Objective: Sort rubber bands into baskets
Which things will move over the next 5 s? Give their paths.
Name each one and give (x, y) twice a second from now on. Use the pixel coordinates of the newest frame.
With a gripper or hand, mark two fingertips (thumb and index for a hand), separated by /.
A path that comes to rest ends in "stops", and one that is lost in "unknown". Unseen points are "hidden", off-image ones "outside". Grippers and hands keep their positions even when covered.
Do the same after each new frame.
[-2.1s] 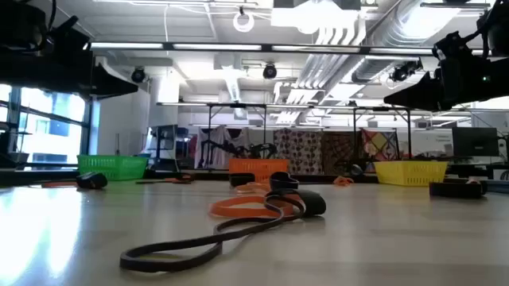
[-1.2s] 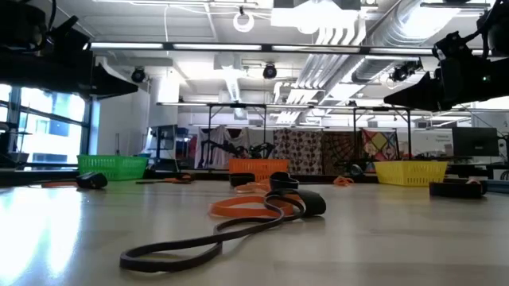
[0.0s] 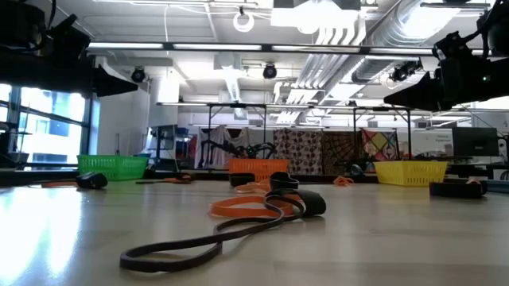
robot's left gripper: (138, 88)/(138, 88) (138, 74)/(138, 74) (139, 50)/(139, 50) (151, 37)/(151, 37) (144, 46)/(144, 46) (77, 82)/(73, 80) (5, 138)/outside outside outside outside (69, 130)/(69, 130)

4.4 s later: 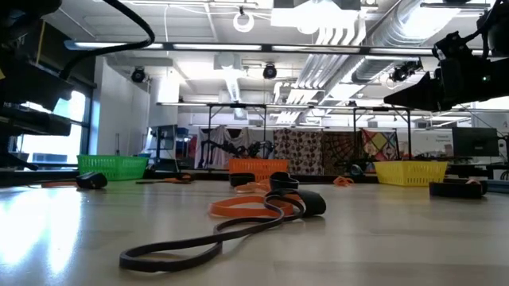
thin black rubber band: hidden hidden (78, 141) (166, 114) (221, 107) (240, 117) (252, 133) (254, 149) (256, 151) (258, 152) (258, 163)
orange rubber band: hidden hidden (18, 193) (23, 200) stops
robot's left gripper: outside (41, 146)/(41, 146) (134, 96)/(134, 96) (178, 73)/(178, 73) (222, 62)/(222, 62) (243, 82)/(243, 82) (254, 105)/(254, 105) (252, 132)/(252, 132) (253, 131)/(253, 131) (258, 134)/(258, 134) (254, 153)/(254, 153)

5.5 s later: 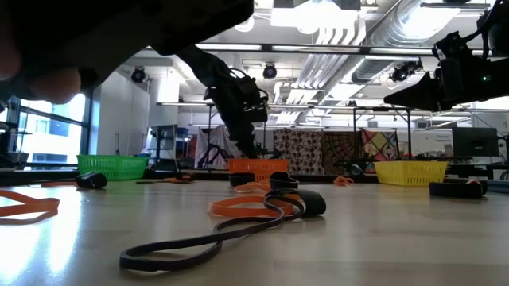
human hand: (10, 70)/(65, 94) (72, 65)/(114, 91) outside outside outside outside outside outside outside outside outside
robot's left gripper: (256, 161)/(256, 161) (256, 159)/(256, 160) (258, 152)/(258, 153) (264, 141)/(264, 141) (261, 137)/(261, 137) (238, 119)/(238, 119) (226, 116)/(226, 116) (236, 105)/(236, 105) (239, 95)/(239, 95) (232, 83)/(232, 83) (235, 85)/(235, 85)
robot's right gripper: (386, 101)/(386, 101) (386, 101)/(386, 101) (386, 101)/(386, 101) (386, 101)/(386, 101) (386, 101)/(386, 101) (386, 101)/(386, 101) (386, 101)/(386, 101) (386, 101)/(386, 101) (386, 101)/(386, 101) (385, 92)/(385, 92) (375, 88)/(375, 88)

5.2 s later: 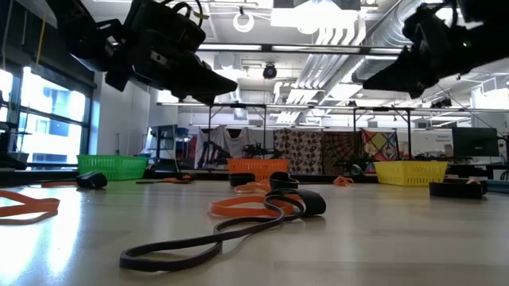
wide black rubber band: (302, 203) (302, 203) (302, 203) (303, 203) (307, 204) (327, 191) (366, 161) (376, 132) (390, 129) (397, 154) (397, 164)
orange rubber band: (252, 207) (252, 207) (252, 207) (252, 207) (253, 205) (261, 207) (266, 210) stops
robot's left gripper: (236, 86)/(236, 86) (236, 88)/(236, 88) (235, 90)/(235, 90) (234, 93)/(234, 93) (233, 96)/(233, 96) (229, 104)/(229, 104) (231, 104)/(231, 104) stops
robot's right gripper: (361, 86)/(361, 86) (328, 103)/(328, 103) (295, 128)/(298, 133) (290, 155)/(303, 169) (306, 206)/(317, 214) (336, 203)/(336, 204) (378, 153)/(378, 153) (381, 130)/(381, 130) (395, 131)/(395, 131) (398, 152)/(398, 152) (402, 174)/(402, 174)

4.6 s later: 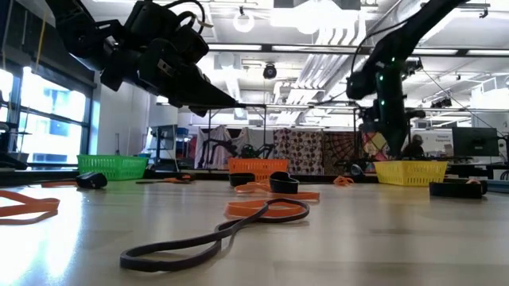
wide black rubber band: (398, 160) (397, 166) (396, 172) (396, 172) hidden hidden hidden hidden hidden hidden hidden
robot's left gripper: (234, 103)/(234, 103) (234, 103)/(234, 103) (234, 103)/(234, 103) (234, 103)/(234, 103) (235, 104)/(235, 104) (235, 105)/(235, 105) (235, 105)/(235, 105) (235, 107)/(235, 107) (233, 111)/(233, 111) (226, 115)/(225, 114) (223, 122)/(219, 120)
robot's right gripper: (397, 158)/(397, 158) (397, 174)/(397, 174) (388, 175)/(388, 175) (388, 175)/(390, 175) (385, 167)/(390, 166) (374, 137)/(374, 137) (371, 123)/(371, 123) (371, 105)/(371, 105) (382, 90)/(382, 90) (386, 113)/(386, 113) (379, 110)/(379, 113)

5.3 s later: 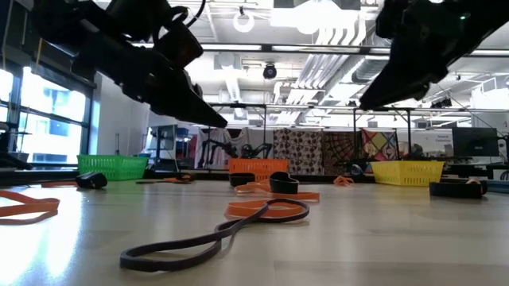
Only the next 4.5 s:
thin orange rubber band: (253, 188) (253, 188) (253, 188) (252, 188) (227, 146) (192, 127) (157, 133) (137, 143) (133, 146) (131, 156)
robot's left gripper: (226, 126)/(223, 124) (241, 166)/(240, 166) (247, 187)/(247, 189) (244, 190)/(244, 190) (230, 132)/(230, 132) (190, 114)/(190, 114) (155, 121)/(155, 121) (135, 133)/(135, 133) (131, 137)/(131, 137) (129, 153)/(129, 153)
robot's right gripper: (359, 105)/(359, 109) (321, 119)/(321, 119) (319, 119)/(319, 119) (316, 121)/(316, 121) (314, 119)/(314, 119) (313, 117)/(313, 117) stops

